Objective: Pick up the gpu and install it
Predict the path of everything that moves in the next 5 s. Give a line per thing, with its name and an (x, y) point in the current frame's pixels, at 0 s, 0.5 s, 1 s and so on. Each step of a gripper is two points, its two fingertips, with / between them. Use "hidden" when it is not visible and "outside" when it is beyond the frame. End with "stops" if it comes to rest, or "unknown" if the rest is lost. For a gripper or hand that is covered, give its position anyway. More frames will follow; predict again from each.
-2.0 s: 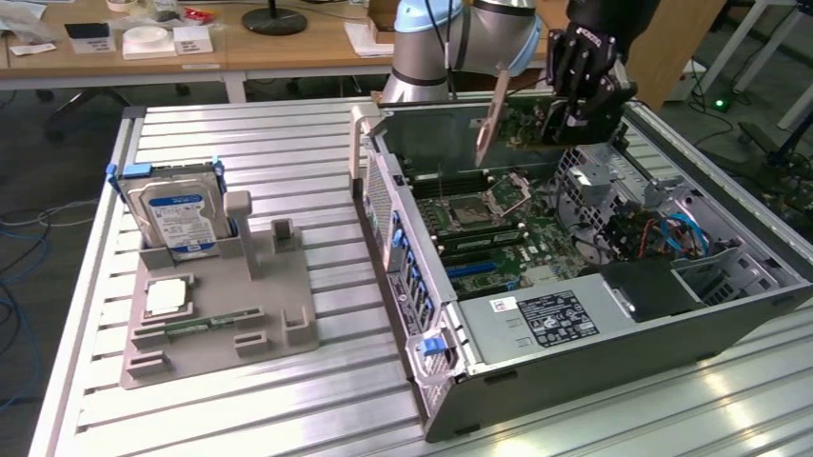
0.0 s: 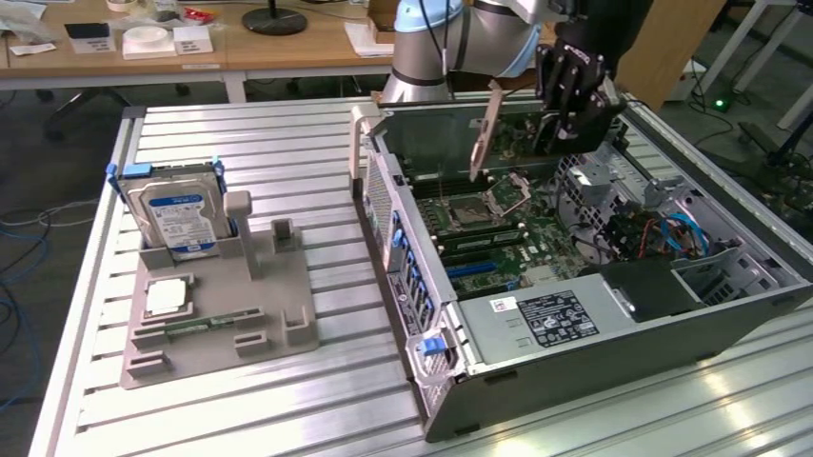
graphics card with metal bracket: (544, 133) (542, 136) (540, 138) (538, 141) (536, 144) (534, 145) (533, 147) (531, 149) (528, 152) (525, 154) (521, 157)
black robot gripper: (541, 151)/(537, 143) (539, 154)/(536, 146) (538, 156)/(534, 149) (536, 159)/(532, 151) (534, 161)/(530, 154) (533, 163)/(529, 156) (531, 165)/(528, 157) (530, 166)/(526, 158) (528, 168)/(524, 160) (525, 171)/(521, 163) (521, 175)/(517, 167)

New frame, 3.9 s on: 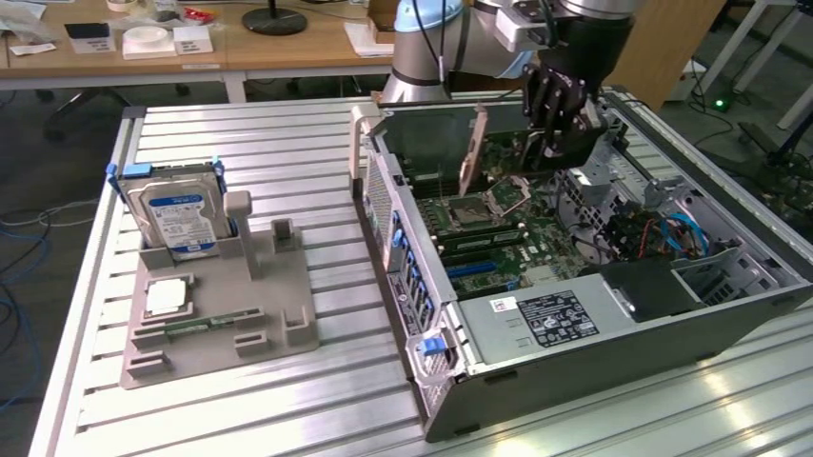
graphics card with metal bracket: (528, 151) (526, 154) (522, 156) (518, 159) (514, 163) (512, 167) (511, 171) (509, 175) (508, 180) (506, 184) (504, 189)
black robot gripper: (528, 168)/(525, 160) (526, 170)/(522, 163) (522, 174)/(518, 166) (518, 177)/(514, 169) (515, 180)/(512, 173) (513, 184)/(509, 176) (511, 187)/(508, 179) (509, 190)/(506, 183) (508, 195)/(504, 188) (506, 200)/(502, 193) (504, 204)/(500, 197)

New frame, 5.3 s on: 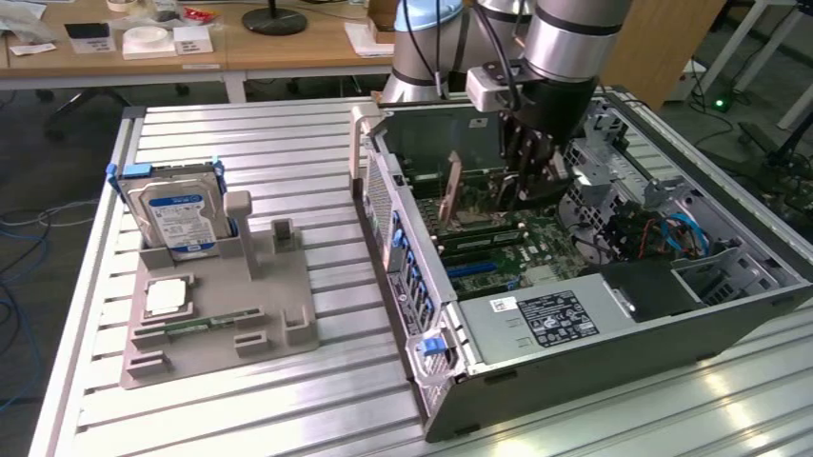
graphics card with metal bracket: (503, 192) (501, 195) (500, 199) (498, 202) (496, 205) (494, 208) (492, 212) (492, 216) (490, 220) (489, 223) (488, 226)
black robot gripper: (503, 207)/(499, 199) (501, 211)/(497, 203) (499, 214)/(495, 206) (497, 217)/(493, 209) (495, 220)/(491, 212) (493, 223)/(489, 215) (490, 227)/(486, 219) (489, 231)/(485, 223) (488, 235)/(484, 227) stops

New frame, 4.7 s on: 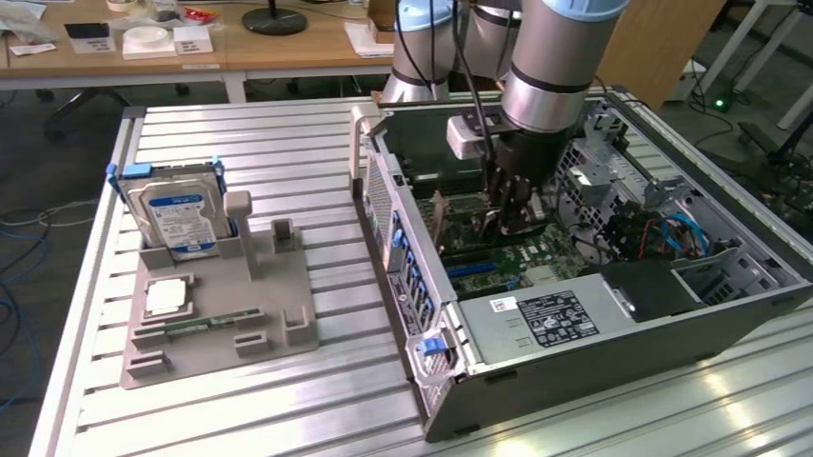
graphics card with metal bracket: (489, 225) (487, 227) (486, 230) (485, 233) (484, 235) (482, 238) (481, 240) (480, 243) (477, 245) stops
black robot gripper: (486, 239)/(483, 231) (485, 241)/(481, 233) (484, 243)/(480, 236) (482, 246)/(479, 238) (481, 248)/(477, 240) (479, 251)/(476, 243) (478, 253)/(474, 246) (476, 256)/(472, 248) (473, 257)/(469, 250) stops

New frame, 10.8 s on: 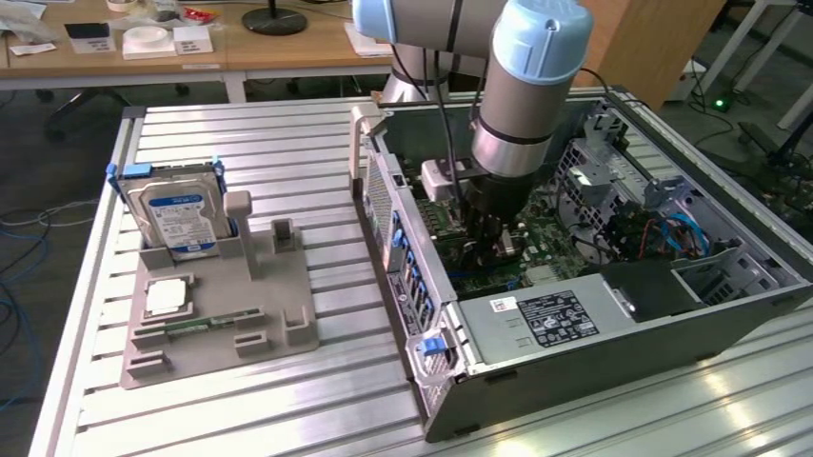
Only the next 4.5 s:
black robot gripper: (467, 268)/(464, 260) (467, 270)/(464, 263) (468, 271)/(463, 261) (469, 273)/(462, 258) (470, 268)/(464, 253) (472, 263)/(466, 247) (473, 257)/(467, 242) (477, 247)/(471, 233) (477, 242)/(473, 231) (476, 239)/(474, 234)

